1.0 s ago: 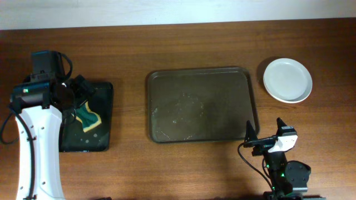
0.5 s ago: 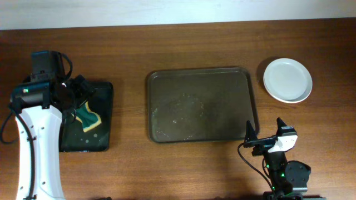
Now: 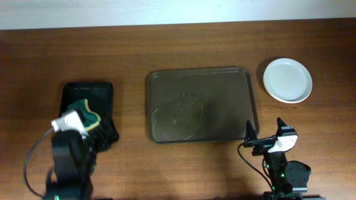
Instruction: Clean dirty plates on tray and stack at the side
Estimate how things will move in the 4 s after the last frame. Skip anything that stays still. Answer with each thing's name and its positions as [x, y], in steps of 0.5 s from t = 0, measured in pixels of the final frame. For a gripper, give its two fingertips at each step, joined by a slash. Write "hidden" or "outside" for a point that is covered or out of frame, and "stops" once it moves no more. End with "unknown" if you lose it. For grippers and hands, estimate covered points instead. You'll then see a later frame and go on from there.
robot's left gripper: [83, 130]/[109, 116] [95, 128]/[123, 127] [96, 127]/[123, 126] [88, 129]/[118, 127] [85, 131]/[114, 126] stops

